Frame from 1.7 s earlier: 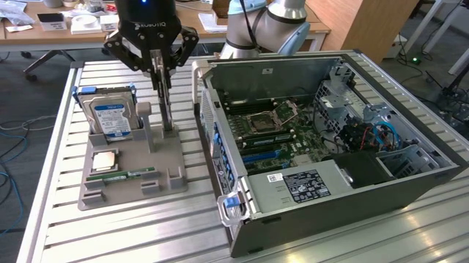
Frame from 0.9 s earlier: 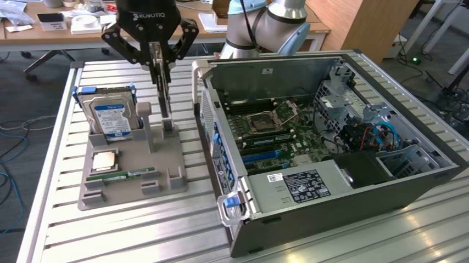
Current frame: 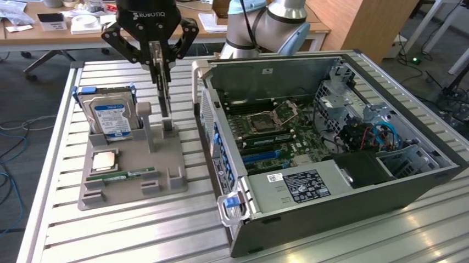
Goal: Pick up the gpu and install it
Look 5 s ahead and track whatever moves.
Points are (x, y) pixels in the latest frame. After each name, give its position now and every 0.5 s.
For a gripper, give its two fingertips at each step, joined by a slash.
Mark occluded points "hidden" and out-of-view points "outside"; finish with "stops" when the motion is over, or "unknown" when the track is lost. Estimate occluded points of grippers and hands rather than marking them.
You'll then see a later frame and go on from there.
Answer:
graphics card: (161, 83) (164, 82) (166, 82) (169, 81) (174, 80) (177, 80) (181, 80) (185, 79) (189, 79) (193, 79) (197, 78)
gripper: (167, 79)/(156, 80) (168, 79)/(158, 80) (171, 79)/(161, 80) (174, 78)/(164, 79) (177, 78)/(167, 79) (181, 78)/(171, 79) (184, 77)/(175, 78) (188, 77)/(179, 78) (192, 77)/(182, 78) (196, 76)/(186, 77) (199, 76)/(190, 77)

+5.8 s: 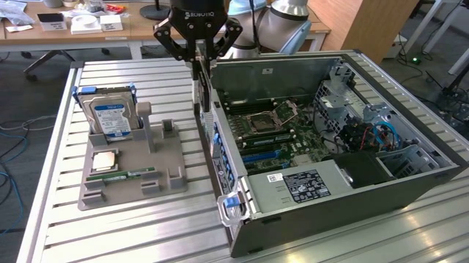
graphics card: (204, 77) (207, 77) (212, 77) (216, 77) (220, 76) (224, 76) (228, 76) (231, 75) (235, 75) (239, 75) (243, 74)
gripper: (205, 76)/(196, 77) (209, 75)/(200, 76) (213, 75)/(204, 76) (217, 75)/(208, 76) (220, 74)/(212, 75) (224, 74)/(215, 75) (228, 74)/(219, 75) (231, 73)/(222, 74) (235, 73)/(226, 74) (238, 73)/(229, 74) (242, 73)/(233, 73)

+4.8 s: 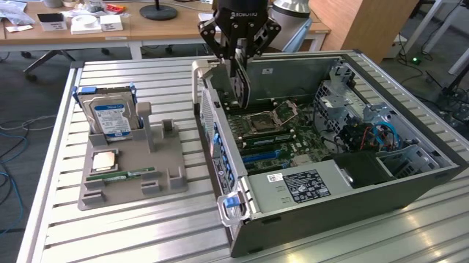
graphics card: (241, 75) (245, 74) (249, 74) (253, 74) (256, 73) (260, 73) (264, 73) (267, 72) (272, 72) (275, 71) (278, 71)
gripper: (240, 73)/(232, 73) (244, 72)/(236, 73) (248, 72)/(240, 73) (252, 72)/(243, 73) (255, 71)/(247, 72) (259, 71)/(251, 72) (263, 71)/(254, 72) (266, 70)/(258, 71) (270, 70)/(262, 71) (274, 70)/(266, 71) (278, 70)/(270, 70)

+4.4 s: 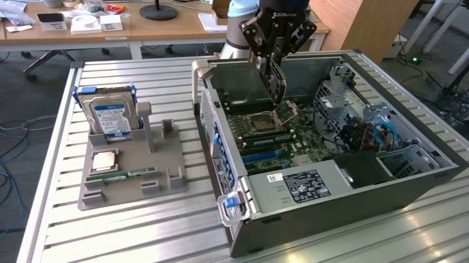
graphics card: (274, 72) (277, 71) (282, 71) (290, 70) (298, 69) (305, 69) (313, 68) (318, 67) (323, 67) (328, 66) (333, 66)
gripper: (273, 70)/(265, 71) (277, 70)/(269, 70) (281, 69)/(273, 70) (286, 69)/(279, 70) (292, 68)/(285, 69) (306, 67)/(298, 68) (317, 66)/(310, 67) (323, 66)/(316, 66) (328, 65)/(321, 66) (333, 65)/(326, 66) (338, 64)/(331, 65)

